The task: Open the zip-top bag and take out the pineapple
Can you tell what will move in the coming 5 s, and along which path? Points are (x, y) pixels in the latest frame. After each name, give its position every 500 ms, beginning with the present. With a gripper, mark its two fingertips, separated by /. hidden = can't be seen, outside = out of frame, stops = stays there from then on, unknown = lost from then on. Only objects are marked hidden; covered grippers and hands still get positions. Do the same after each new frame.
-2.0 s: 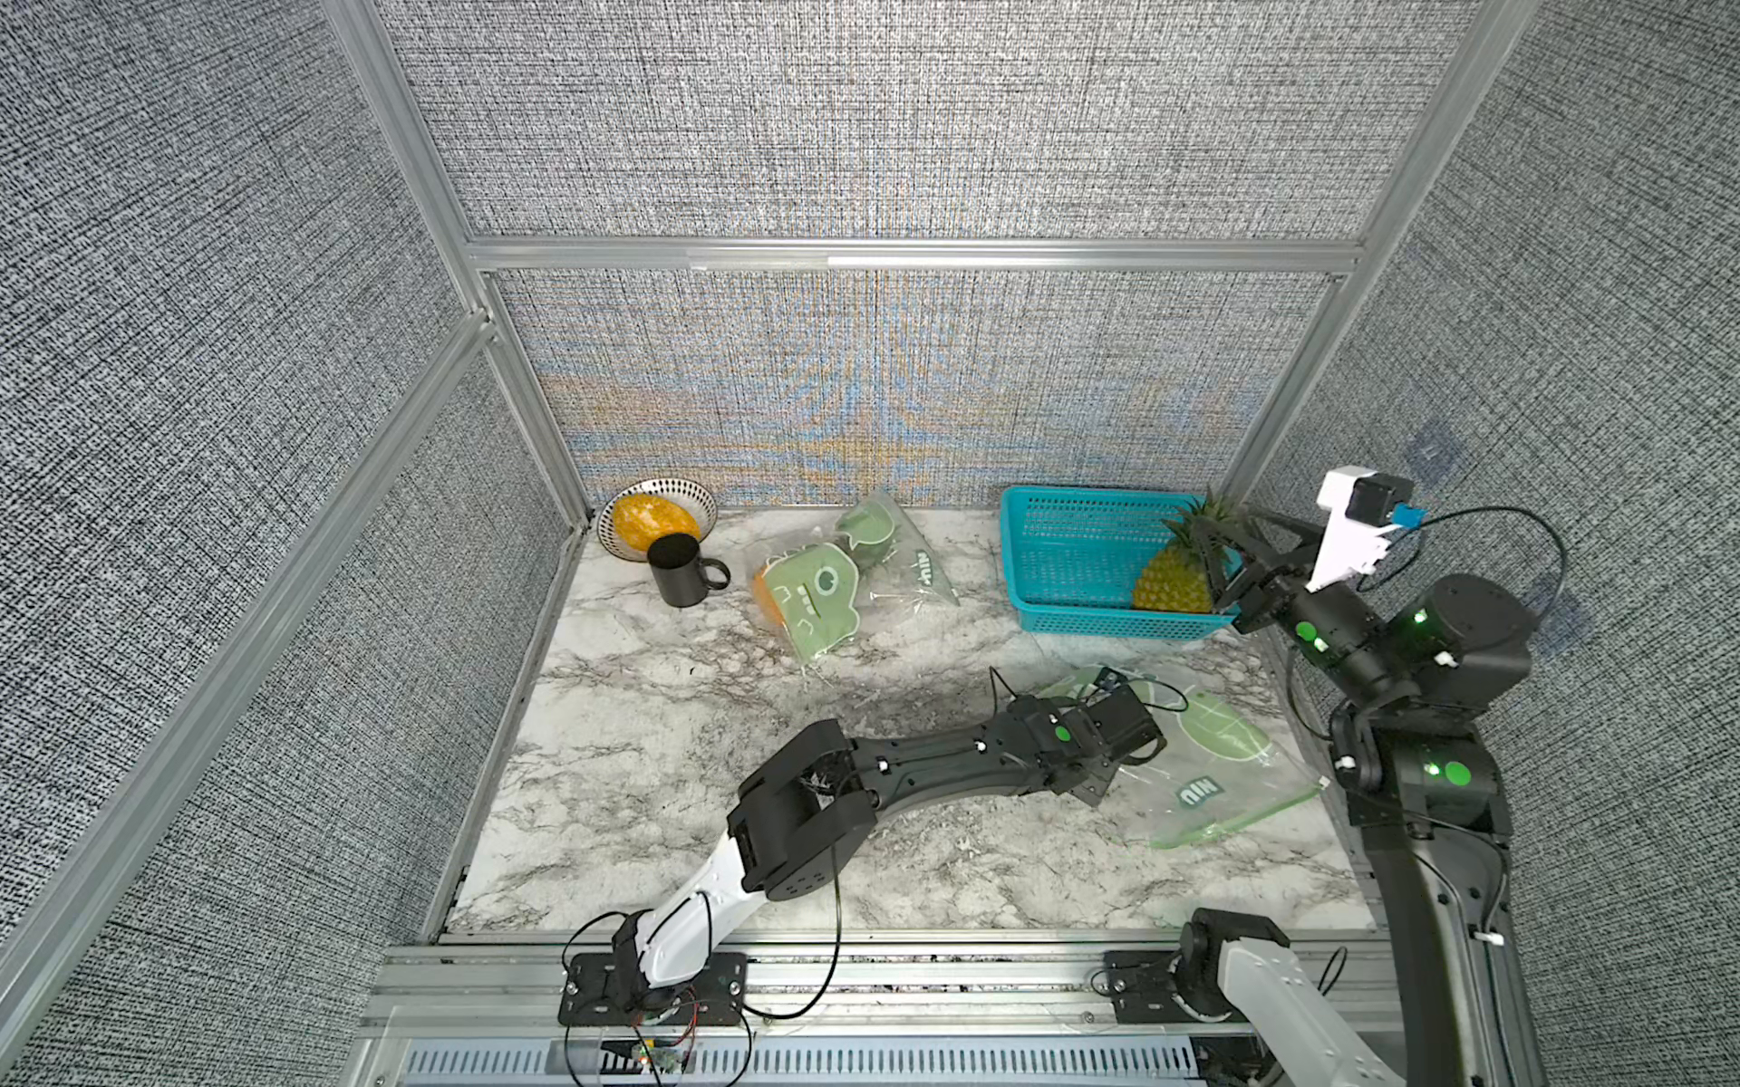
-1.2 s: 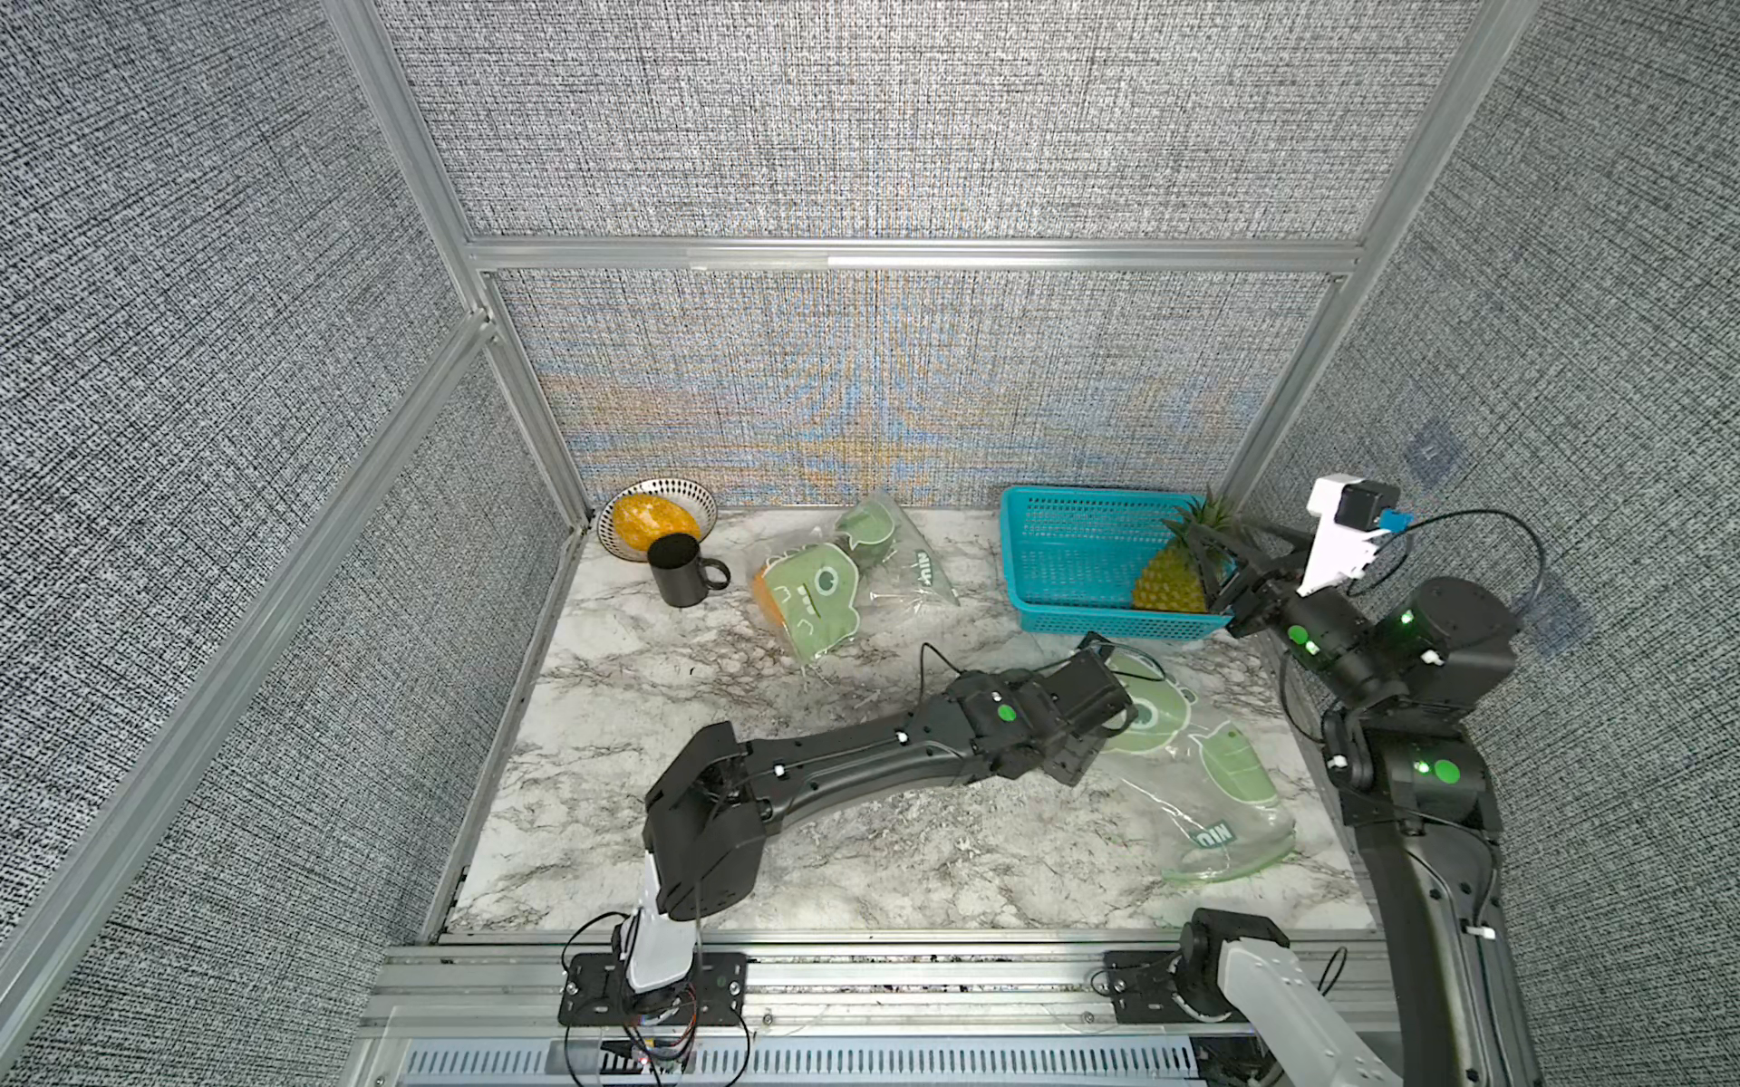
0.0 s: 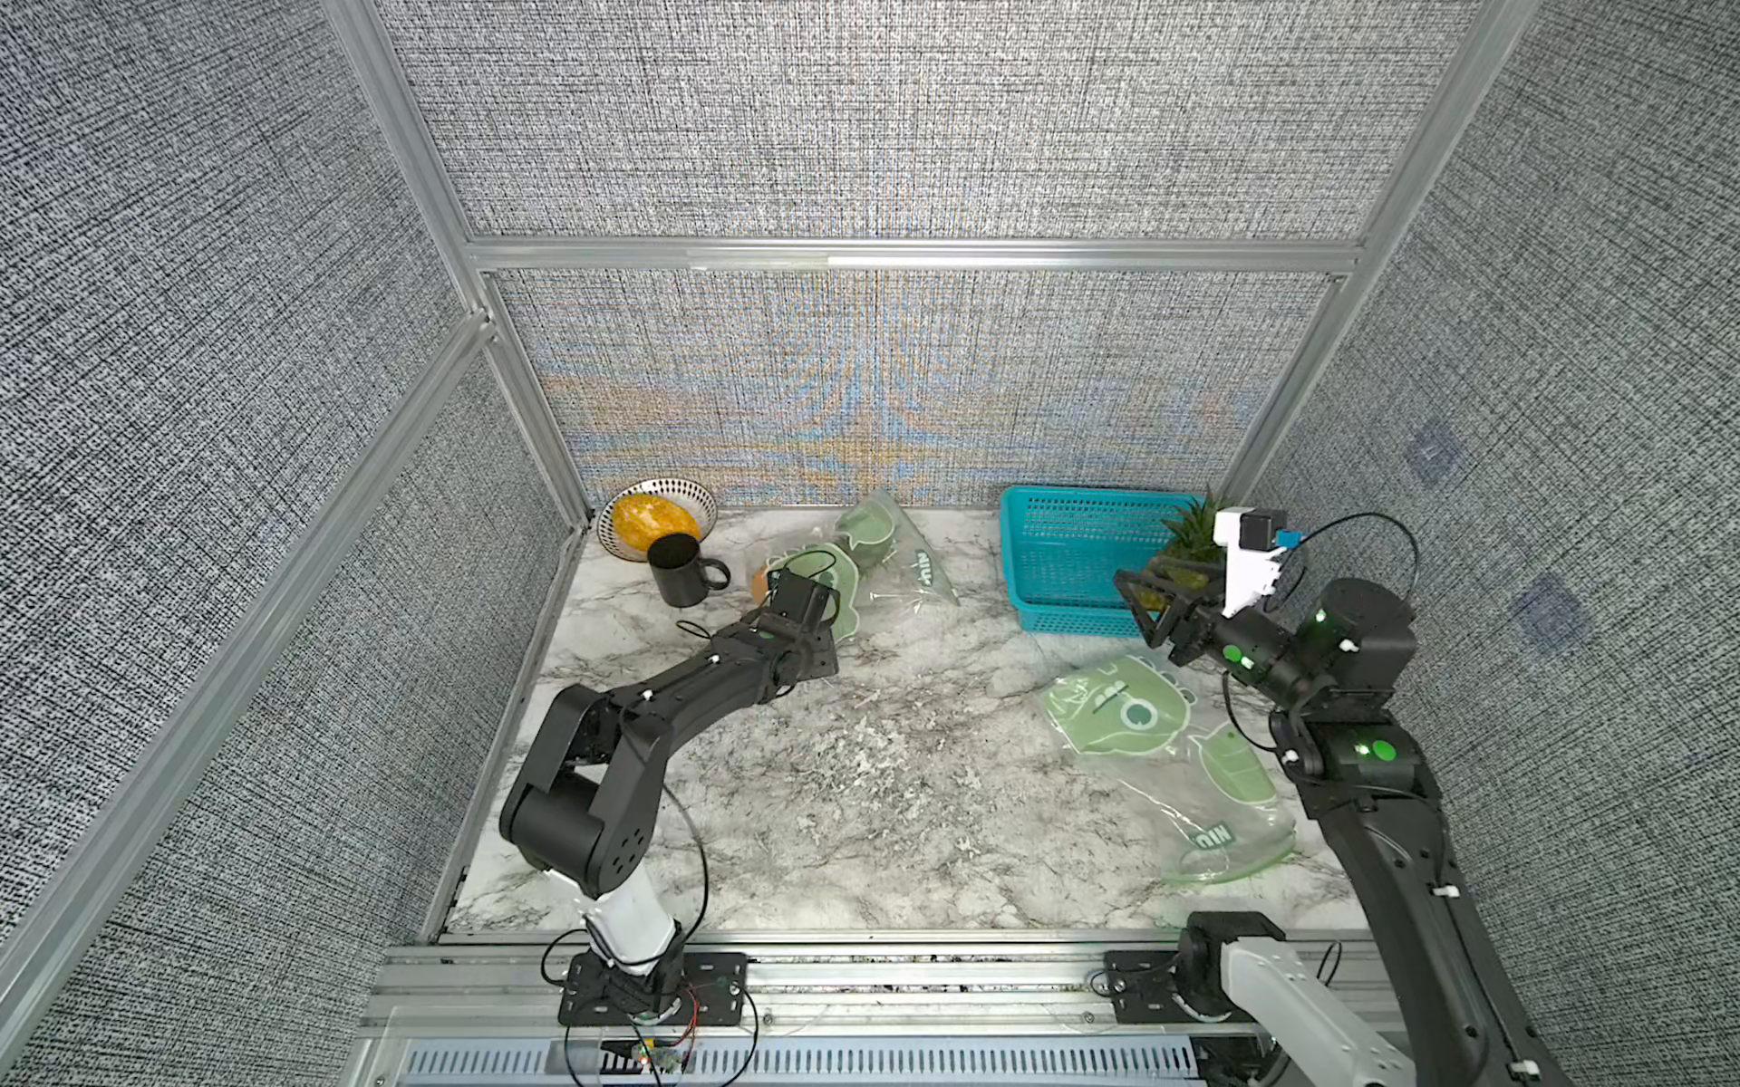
zip-top bag with green print: (851, 576) (851, 576) (852, 631) (829, 677) (822, 682) (818, 682) (818, 681) (819, 676) (828, 680) (835, 691) (840, 701)
yellow pineapple: (813, 582) (813, 582) (818, 625) (800, 661) (795, 667) (791, 669) (792, 668) (794, 666) (799, 671) hidden hidden
robot's left gripper: (785, 658)/(824, 651) (803, 649)/(806, 648) (756, 706)/(758, 706) (677, 714)/(704, 706) (749, 691)/(798, 704) (844, 749)/(861, 792) (880, 762)/(875, 796) (889, 740)/(884, 761) (895, 721)/(894, 723) (895, 716)/(896, 717) (886, 690)/(887, 691)
robot's right gripper: (1125, 578)/(1155, 563) (1091, 591)/(1120, 575) (1005, 633)/(1030, 614) (944, 680)/(969, 662) (984, 654)/(1012, 641) (1045, 637)/(1075, 629) (1050, 635)/(1079, 628) (1059, 632)/(1088, 625) (1043, 644)/(1069, 635) (993, 658)/(1015, 622) (960, 777)/(966, 724)

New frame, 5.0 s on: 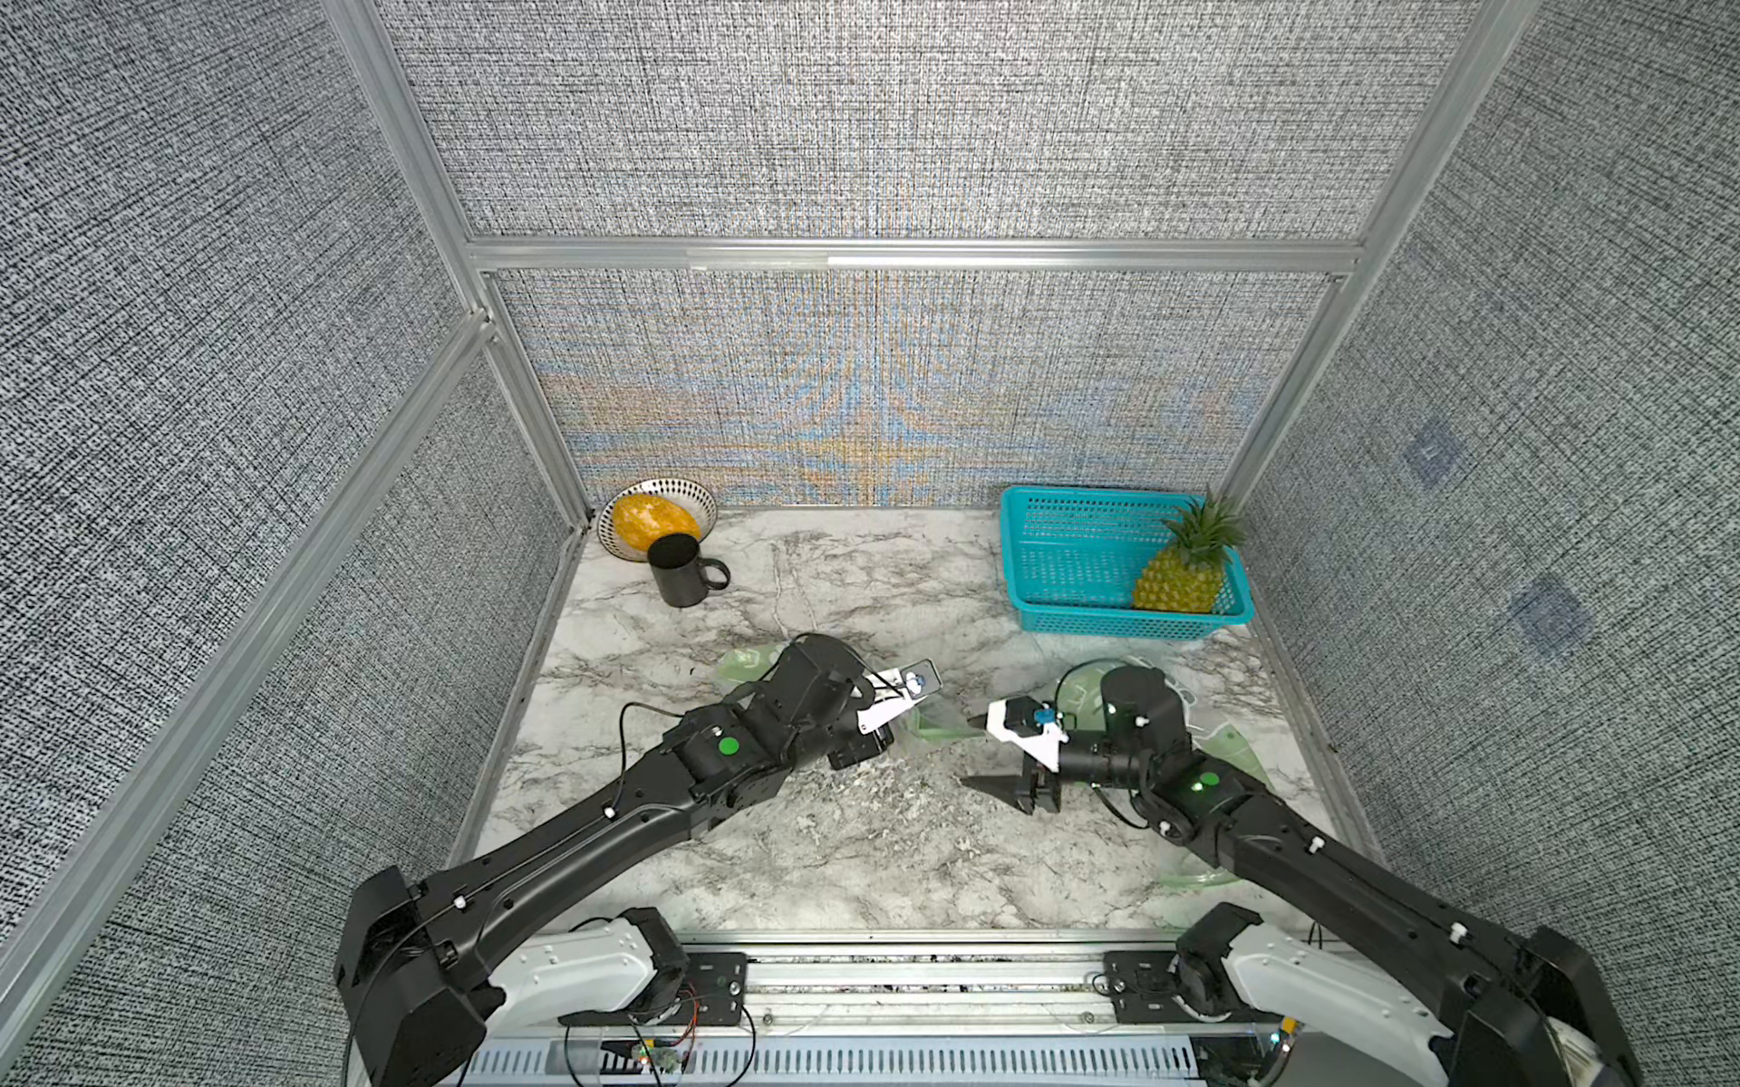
zip-top bag with green print: (840, 701) (840, 701) (840, 701) (884, 717) (916, 741) (916, 752) (916, 763) stops
robot's left gripper: (886, 690)/(887, 691) (882, 689)/(883, 690) (878, 687)/(879, 689) (882, 665)/(882, 666) (854, 685)/(855, 686) (866, 705)/(866, 706) (868, 710)/(869, 711) (869, 710)/(870, 711) (867, 712)/(868, 713) (866, 711)/(867, 712) (844, 699)/(870, 726)
robot's right gripper: (959, 777)/(966, 724) (944, 754)/(962, 710) (946, 704)/(946, 704) (960, 630)/(961, 629) (961, 654)/(961, 654) (948, 687)/(958, 642) (889, 712)/(886, 666) (874, 720)/(867, 678) (865, 722)/(858, 686) (864, 705)/(863, 701) (869, 703)/(868, 698)

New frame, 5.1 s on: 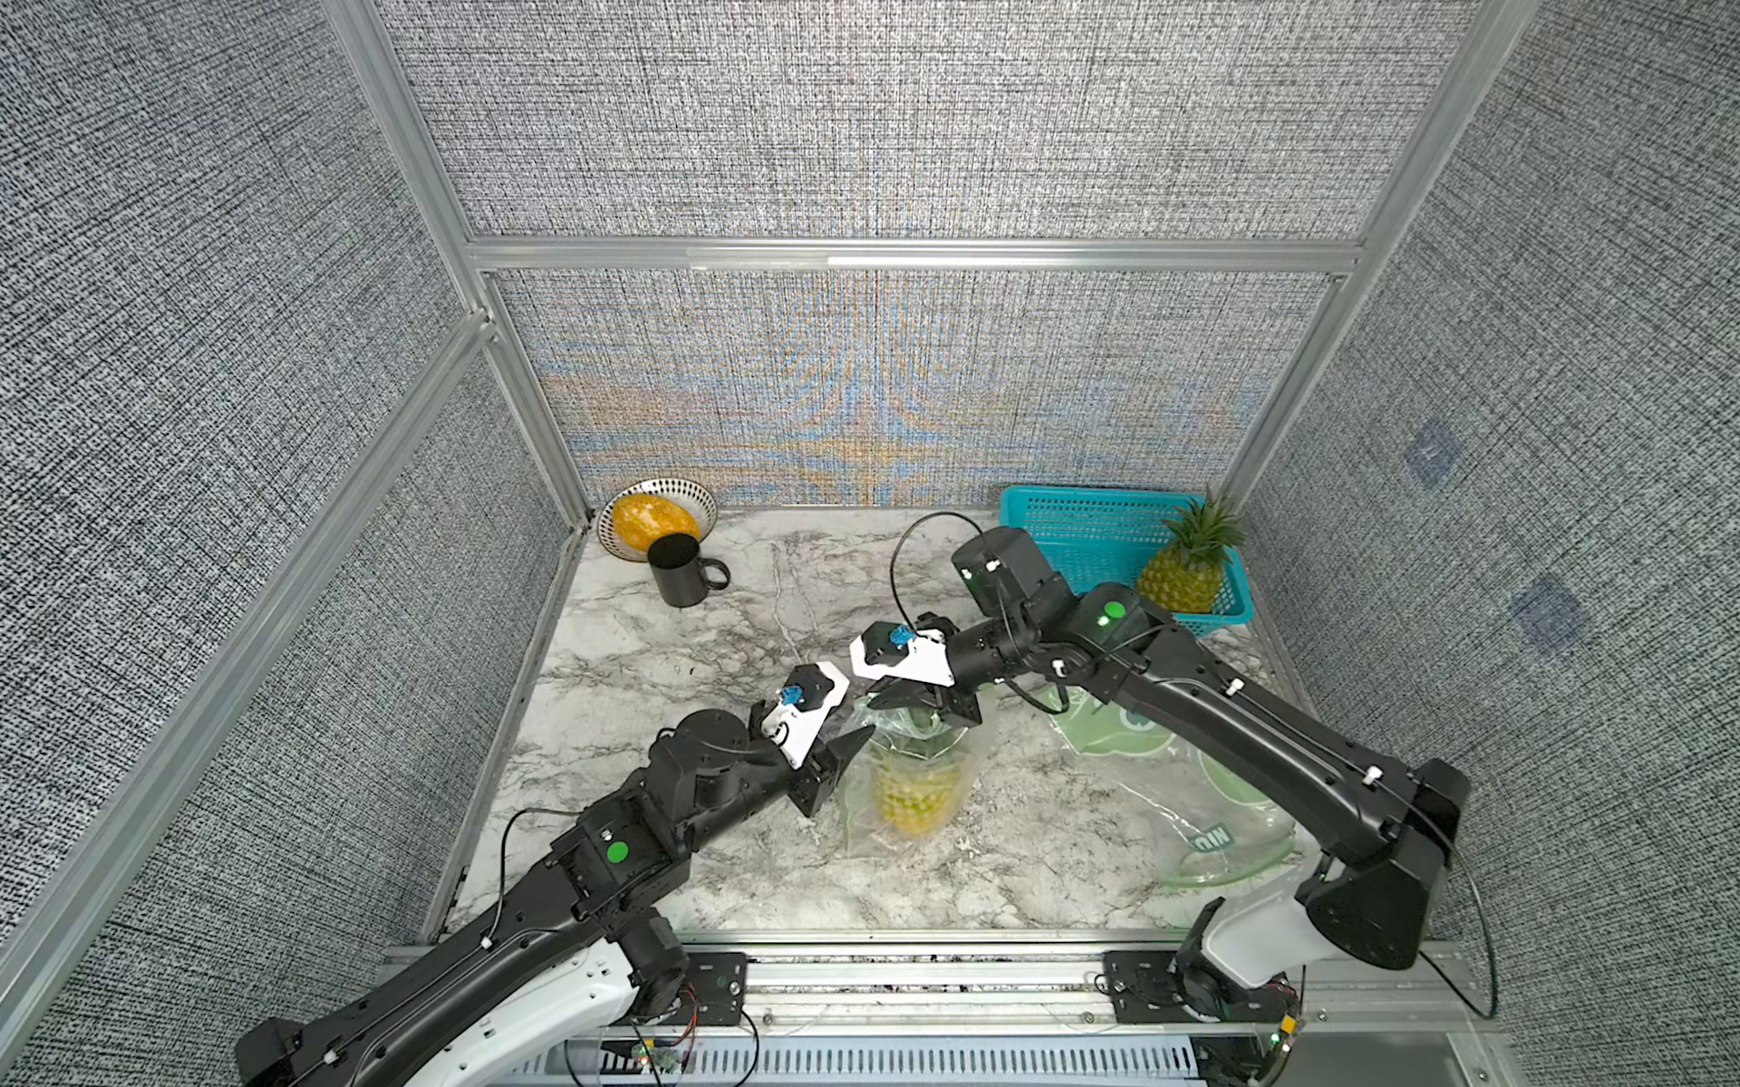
zip-top bag with green print: (913, 766) (913, 766) (911, 764) (909, 760) (911, 758) (911, 758) (910, 756) (908, 749) (910, 741) (916, 734) (921, 729)
robot's left gripper: (846, 700)/(872, 727) (864, 707)/(868, 712) (851, 699)/(852, 700) (834, 689)/(836, 690) (842, 677)/(866, 700) (867, 682)/(875, 691) (859, 685)/(860, 686) (842, 671)/(843, 672) (832, 664)/(833, 665) stops
robot's right gripper: (869, 703)/(868, 698) (869, 704)/(868, 699) (873, 690)/(872, 686) (891, 681)/(891, 677) (879, 690)/(879, 686) (878, 694)/(877, 689) (872, 689)/(871, 684) (879, 679)/(878, 674) (926, 666)/(927, 662) (994, 657)/(995, 653) (1037, 655)/(1039, 651)

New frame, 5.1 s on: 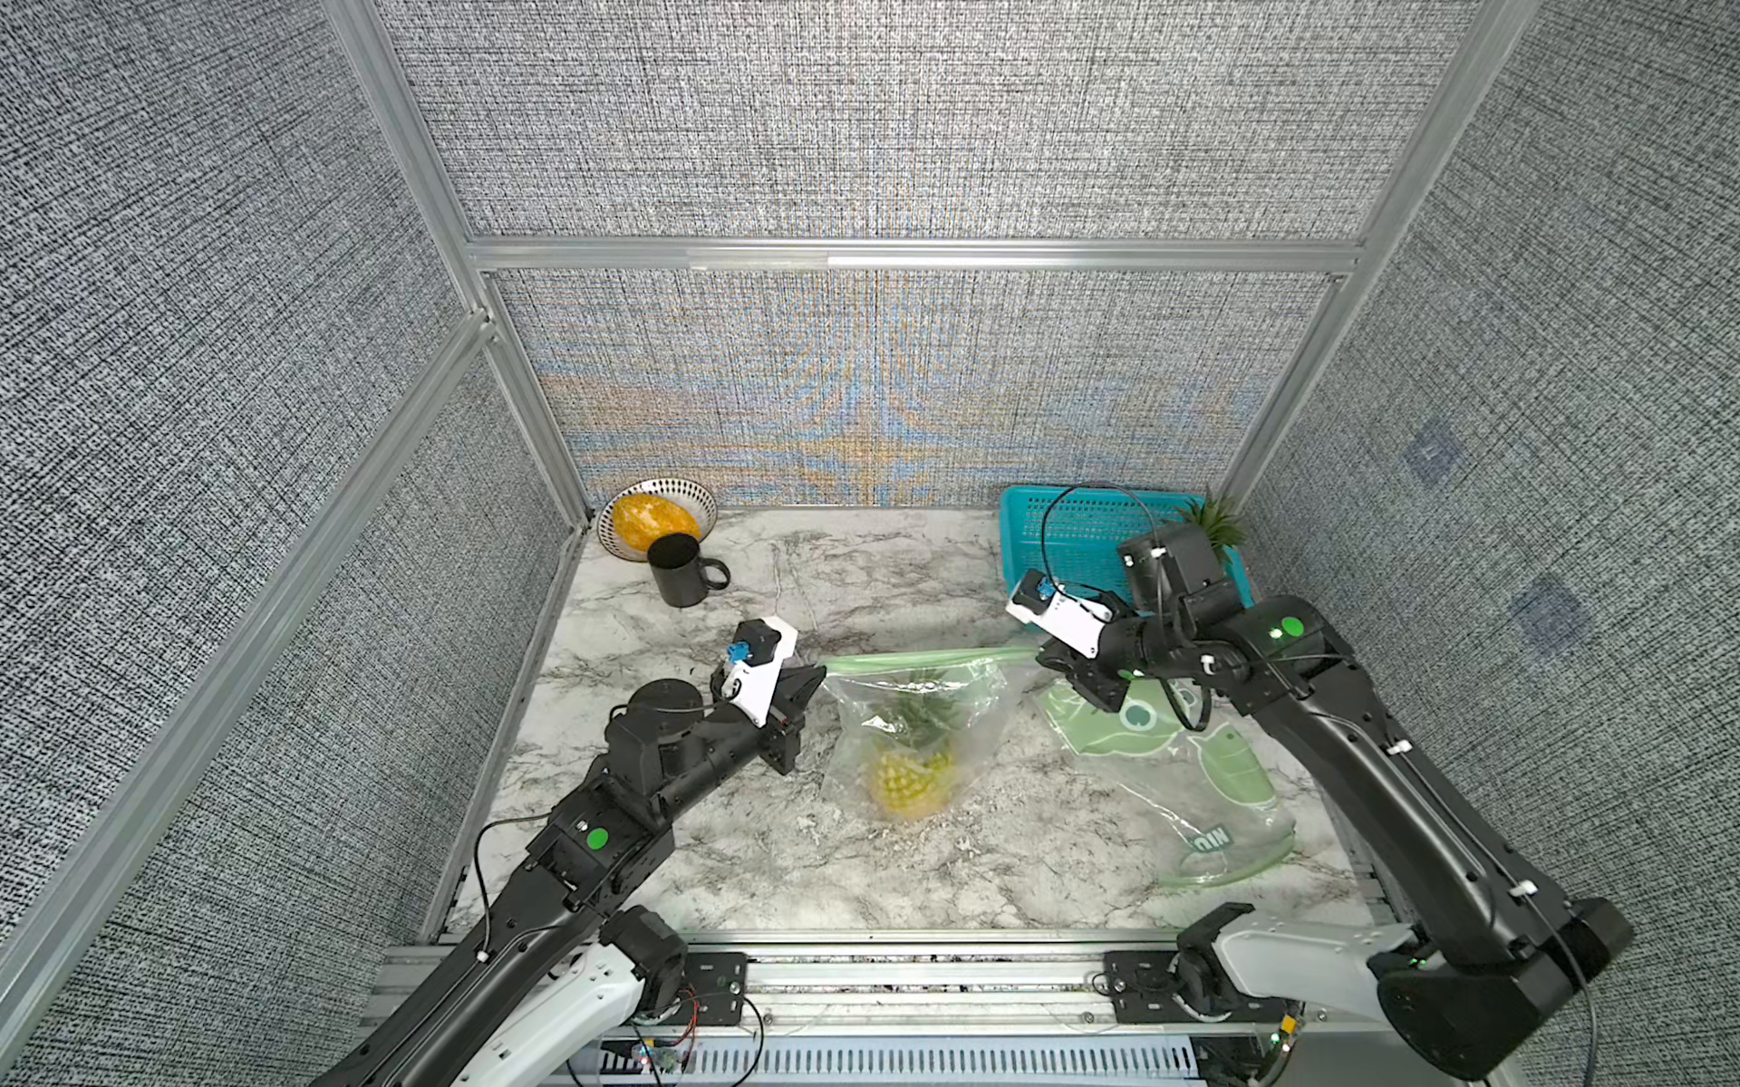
robot's left gripper: (820, 667)/(821, 668) (840, 671)/(841, 672) (866, 694)/(867, 695) (848, 693)/(849, 694) (866, 710)/(867, 711) (869, 710)/(870, 711) (869, 711)/(870, 712) (868, 711)/(869, 712) (868, 711)/(869, 713) (854, 694)/(855, 694) (872, 704)/(873, 705)
robot's right gripper: (1040, 655)/(1042, 651) (1027, 664)/(1028, 660) (997, 676)/(998, 671) (986, 683)/(987, 678) (989, 687)/(991, 681) (979, 665)/(991, 621) (913, 688)/(923, 646) (912, 711)/(923, 665) (903, 719)/(909, 690) (913, 714)/(914, 708) (924, 687)/(925, 681)

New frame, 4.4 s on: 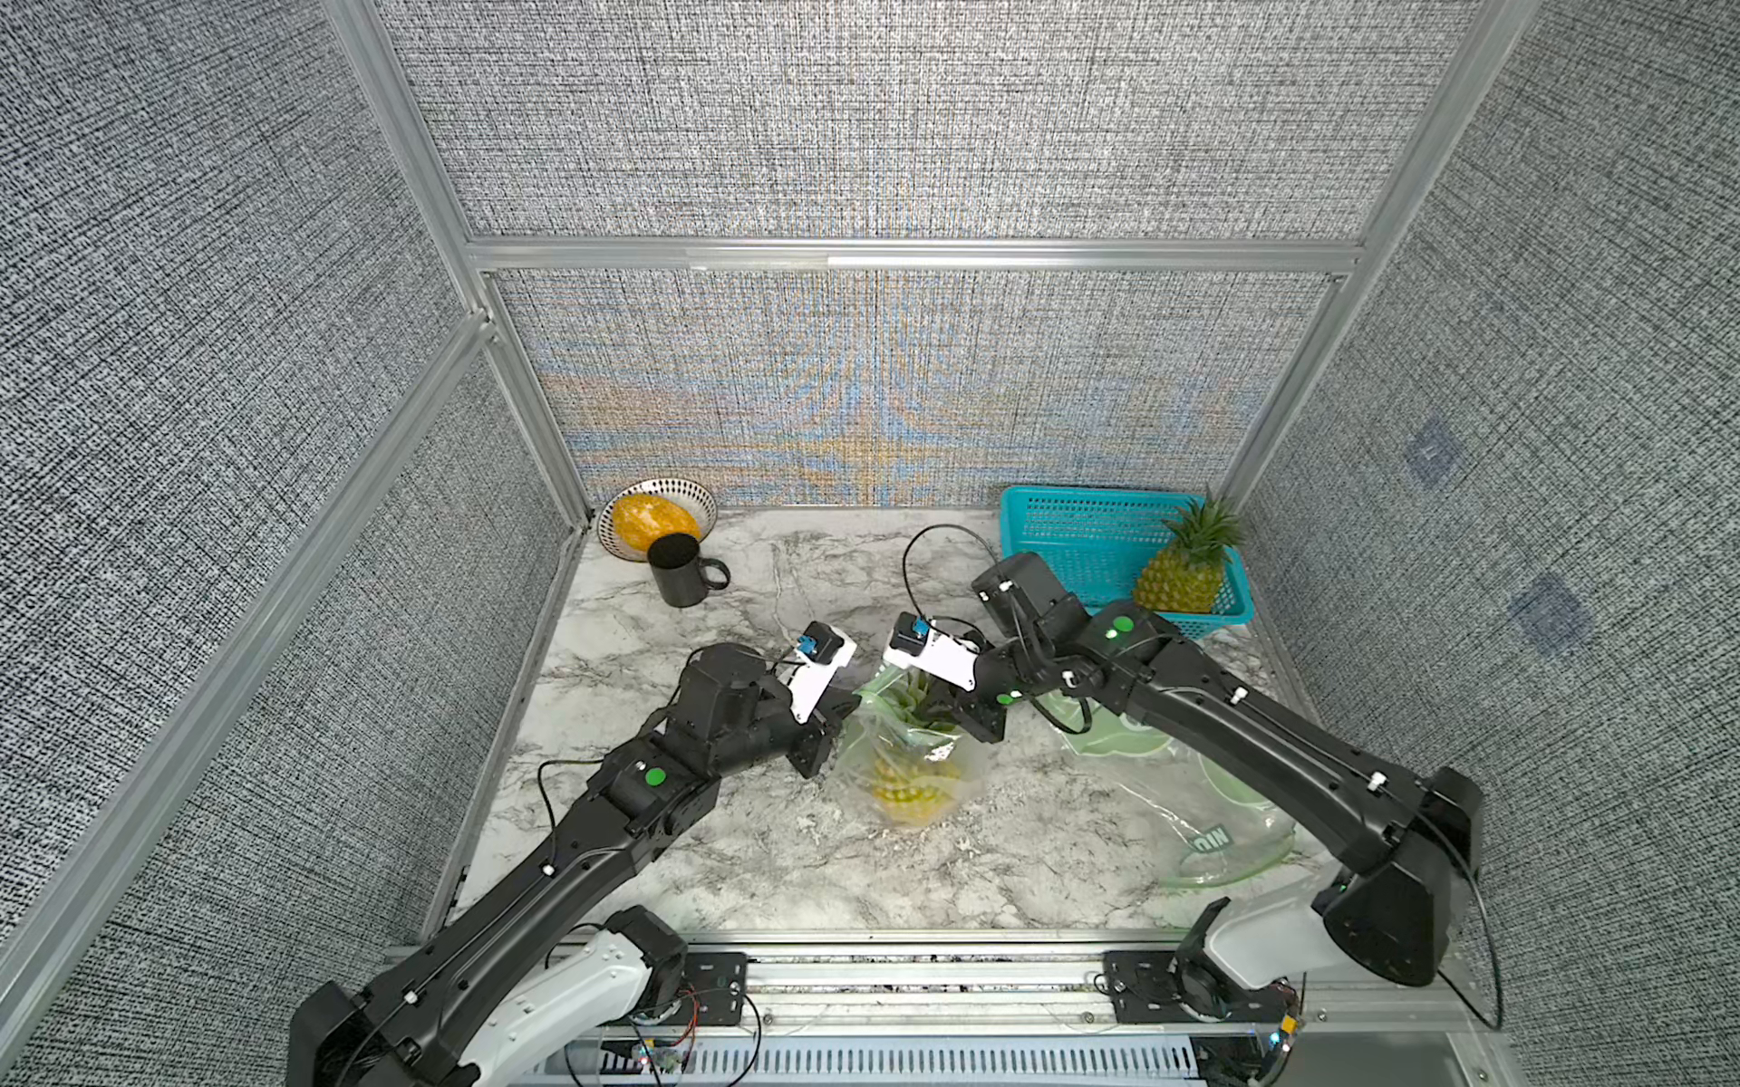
zip-top bag with green print: (911, 742) (918, 721) (926, 692) (940, 652) (946, 643) (944, 653) (952, 661) (961, 679) (961, 694) (959, 692) (953, 677)
yellow pineapple: (916, 753) (923, 727) (934, 696) (952, 654) (961, 639) (959, 652) (961, 654) (973, 640) (989, 615) (1012, 577) (1060, 524)
robot's left gripper: (857, 698)/(858, 699) (866, 703)/(867, 703) (883, 711)/(884, 712) (836, 695)/(872, 729) (816, 663)/(852, 695) (851, 663)/(874, 703) (876, 690)/(877, 693) (884, 704)/(884, 705) (869, 705)/(869, 706) (855, 701)/(856, 702) (841, 696)/(841, 697)
robot's right gripper: (912, 711)/(913, 706) (922, 695)/(923, 689) (935, 665)/(937, 659) (980, 613)/(983, 607) (995, 609)/(998, 604) (990, 616)/(993, 610) (987, 621)/(990, 614) (1010, 604)/(1013, 597) (1038, 577)/(1040, 570) (1082, 543)/(1086, 537) (1134, 490)/(1140, 485)

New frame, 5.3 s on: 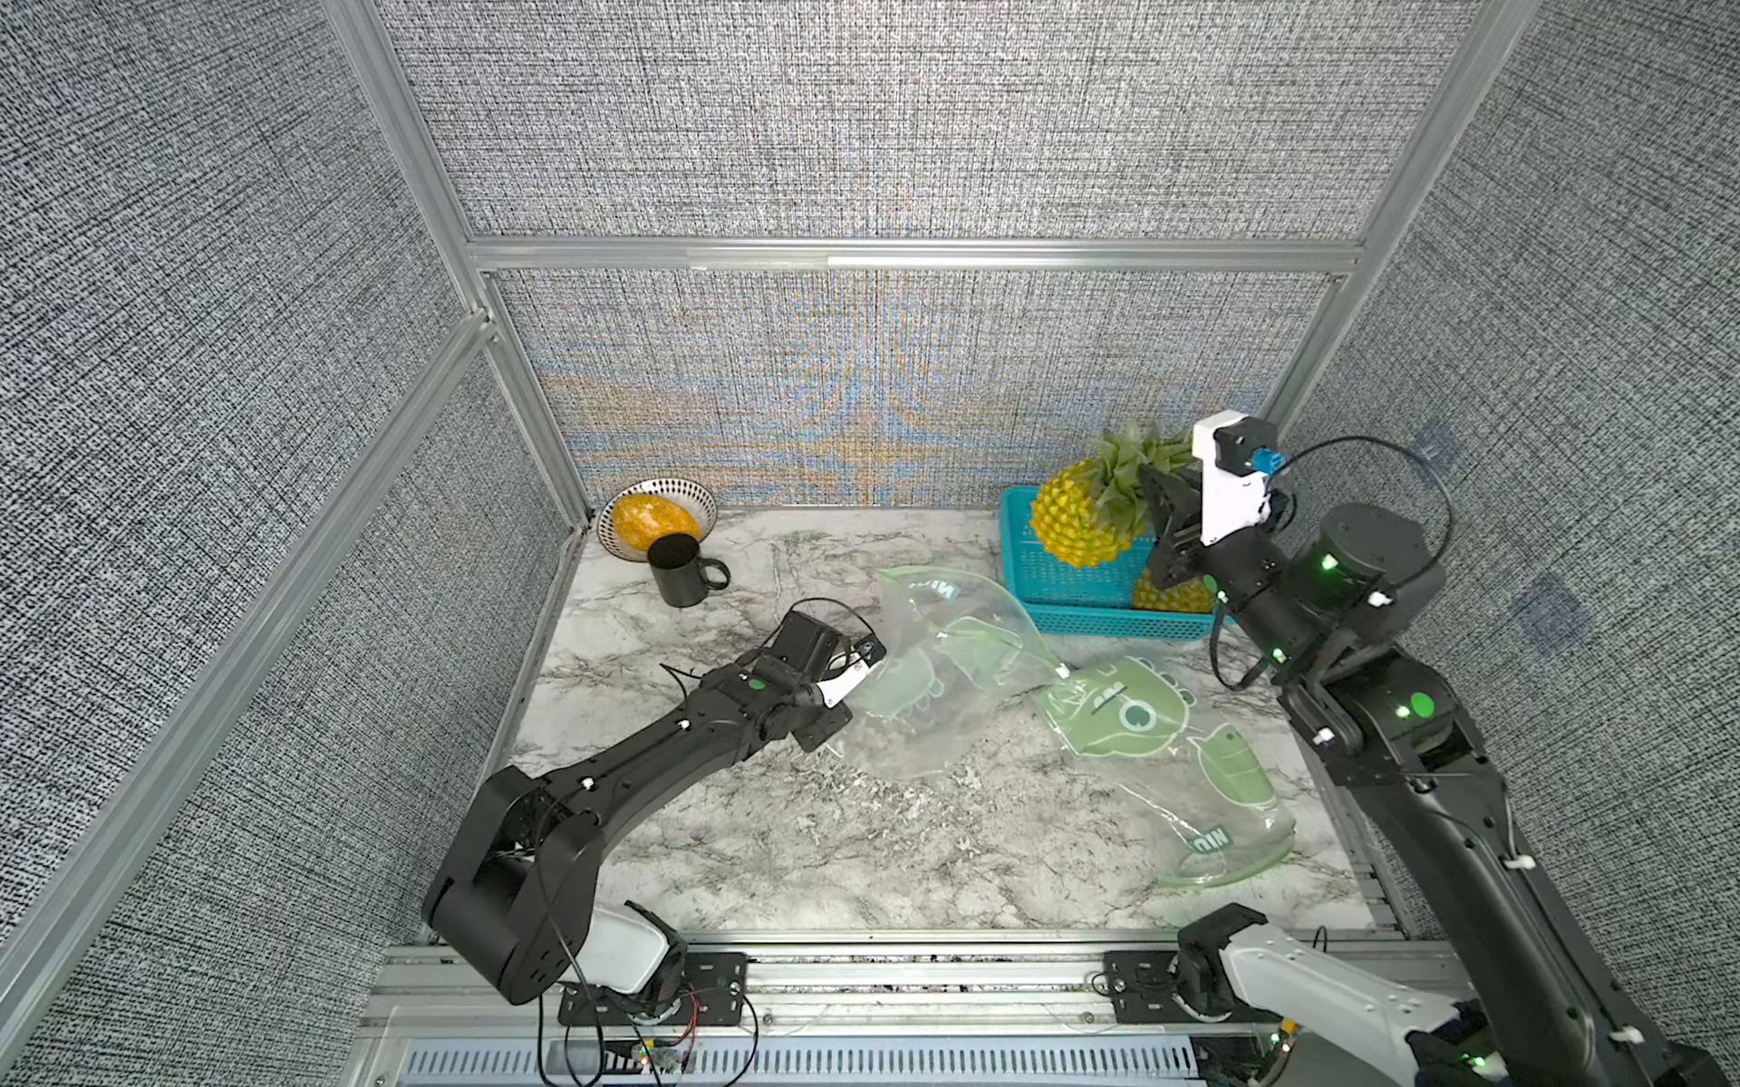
zip-top bag with green print: (946, 669) (938, 674) (938, 674) (938, 674) (938, 674) (938, 674) (938, 674) (936, 672) (922, 634) (910, 616) (905, 607)
yellow pineapple: (1104, 503) (1116, 511) (1111, 536) (1105, 551) stops
robot's left gripper: (828, 701)/(828, 702) (817, 706)/(817, 707) (815, 709)/(816, 710) (816, 709)/(816, 710) (815, 710)/(816, 710) (815, 710)/(816, 711) (815, 710)/(816, 711) (814, 709)/(816, 712) (800, 668)/(824, 696) (747, 644)/(795, 672) (671, 639)/(728, 643)
robot's right gripper: (1152, 471)/(1160, 468) (1160, 458)/(1166, 456) (1145, 480)/(1151, 479) (1134, 490)/(1139, 490) (1127, 501)/(1131, 501) (1126, 508)/(1131, 508) (1125, 488)/(1147, 489) (1141, 471)/(1175, 470) (1161, 488)/(1202, 486) (1178, 540)/(1222, 541) (1188, 620)/(1231, 628)

